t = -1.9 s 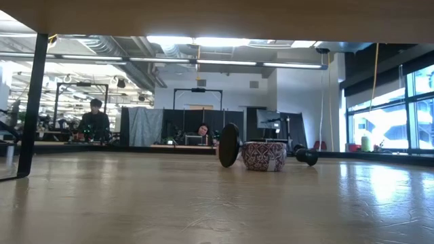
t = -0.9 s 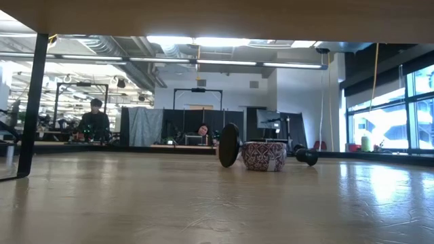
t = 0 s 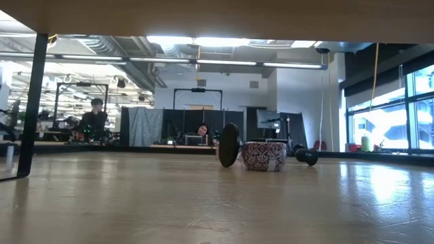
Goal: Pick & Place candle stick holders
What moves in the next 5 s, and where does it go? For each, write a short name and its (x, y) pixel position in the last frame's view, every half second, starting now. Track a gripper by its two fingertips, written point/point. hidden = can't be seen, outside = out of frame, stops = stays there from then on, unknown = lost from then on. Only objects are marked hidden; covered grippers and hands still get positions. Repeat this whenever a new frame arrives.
black gripper: outside outside outside (196, 96)/(203, 91) (207, 99)/(216, 94) (212, 104)/(222, 100) (222, 116)/(235, 113) (224, 130)/(238, 128) (221, 137)/(235, 136) (224, 146)/(239, 144) (227, 150)/(243, 146)

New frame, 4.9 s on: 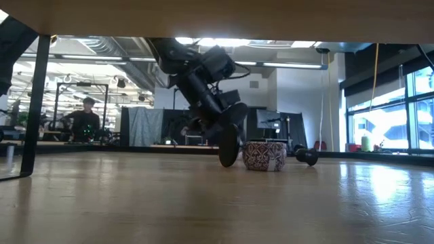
pink candle holder: (235, 150) (235, 150) (235, 150) (236, 150) (236, 150) (236, 150) (236, 150) (236, 150) (235, 150) (234, 115) (194, 74)
black gripper: (227, 150)/(242, 146) (229, 149)/(247, 144) (230, 149)/(254, 143) (230, 150)/(256, 144) (230, 150)/(254, 145) (229, 151)/(250, 146) (230, 153)/(248, 148) (232, 156)/(249, 150) (232, 155)/(246, 149) (228, 121)/(244, 115) (190, 79)/(206, 78)

